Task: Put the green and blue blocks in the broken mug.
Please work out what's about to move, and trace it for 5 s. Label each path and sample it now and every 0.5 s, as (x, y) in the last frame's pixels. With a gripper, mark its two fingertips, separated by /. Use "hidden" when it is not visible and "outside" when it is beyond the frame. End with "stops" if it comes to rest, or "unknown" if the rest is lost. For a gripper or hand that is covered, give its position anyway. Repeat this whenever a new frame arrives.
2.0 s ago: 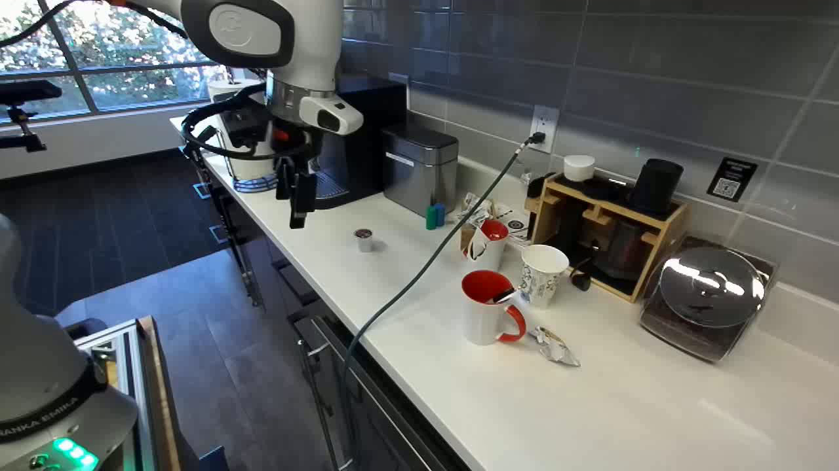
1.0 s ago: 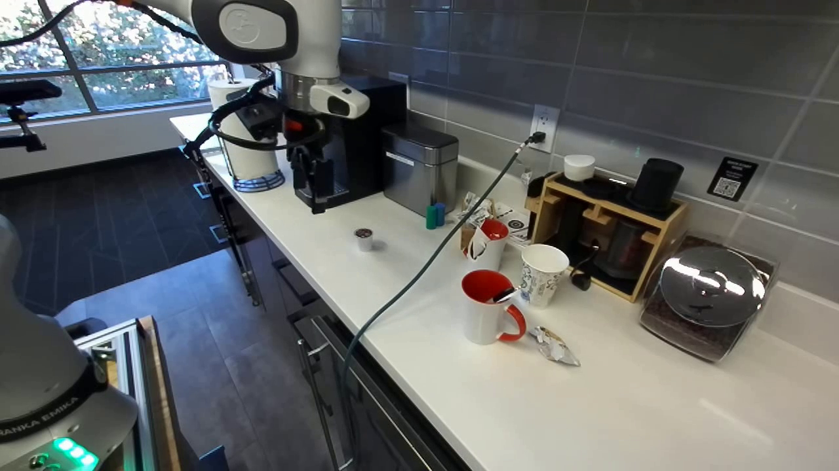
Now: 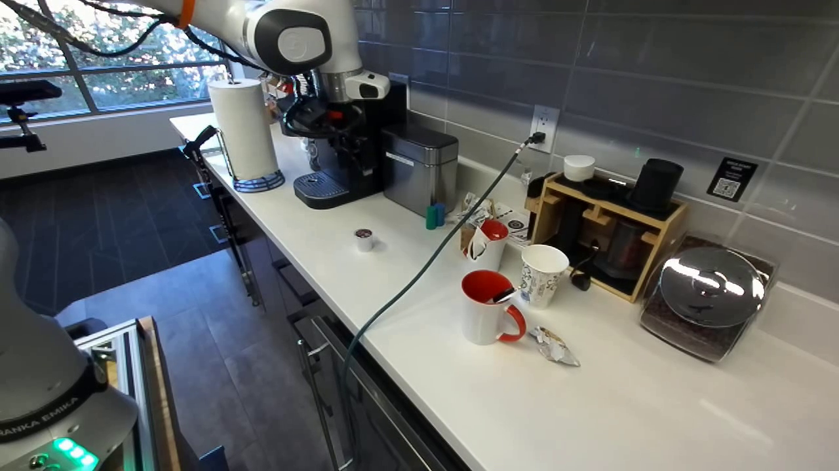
green block: (431, 217) (431, 217) (431, 217) (431, 217) (431, 217) (431, 217) (432, 217) (434, 215) (439, 205) (457, 201) (475, 205)
gripper: (367, 184)/(346, 170) (373, 189)/(351, 177) (396, 211)/(374, 203) (407, 209)/(388, 200) (420, 210)/(401, 202) (429, 213)/(411, 204) (434, 216)/(420, 210) (436, 215)/(430, 212) (444, 202)/(437, 198) (465, 199)/(459, 193) (481, 204)/(478, 195)

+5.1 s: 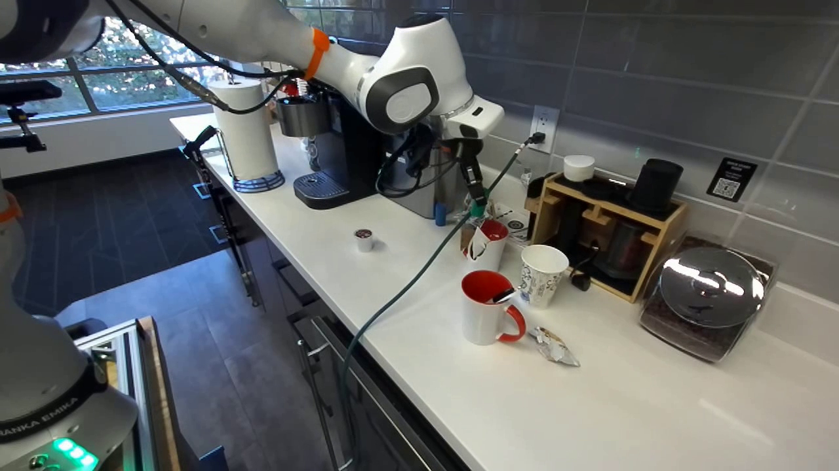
green block: (477, 205) (485, 218) (478, 239) stops
gripper: (483, 204)/(480, 196) (488, 216)/(487, 208) (485, 224)/(484, 217) (491, 215)/(491, 212) (487, 189)/(485, 175) (422, 190)/(413, 172) (390, 221)/(374, 207) (421, 225)/(401, 215) (432, 221)/(406, 210) (447, 225)/(419, 215) (446, 219)/(420, 207)

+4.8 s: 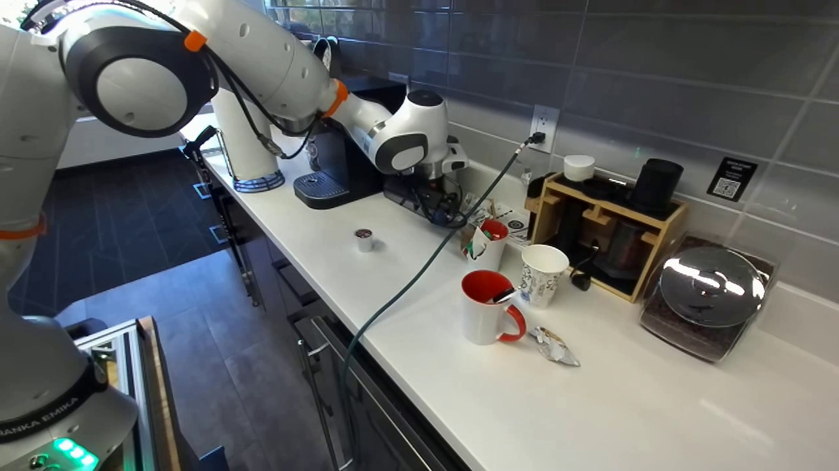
blue block: (439, 213) (439, 213) (439, 213) (441, 213) (443, 212) (446, 198) (459, 185) (480, 196) (497, 219) stops
gripper: (446, 221)/(418, 210) (442, 215)/(419, 205) (444, 208)/(423, 200) (447, 209)/(427, 203) (448, 211)/(439, 208) (456, 203)/(446, 200) (450, 175)/(439, 168) (492, 184)/(481, 178) (504, 216)/(495, 210) stops

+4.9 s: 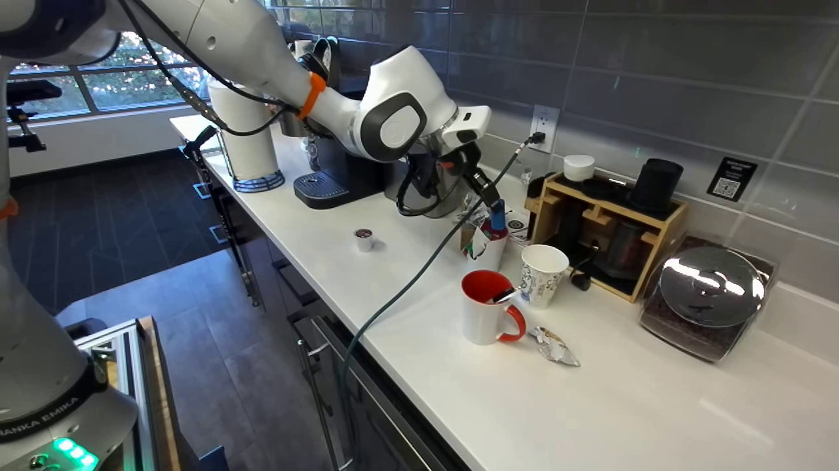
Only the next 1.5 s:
blue block: (497, 218) (487, 228) (437, 236) (384, 244)
gripper: (498, 210)/(492, 205) (493, 223)/(482, 214) (496, 221)/(479, 206) (483, 212)/(462, 198)

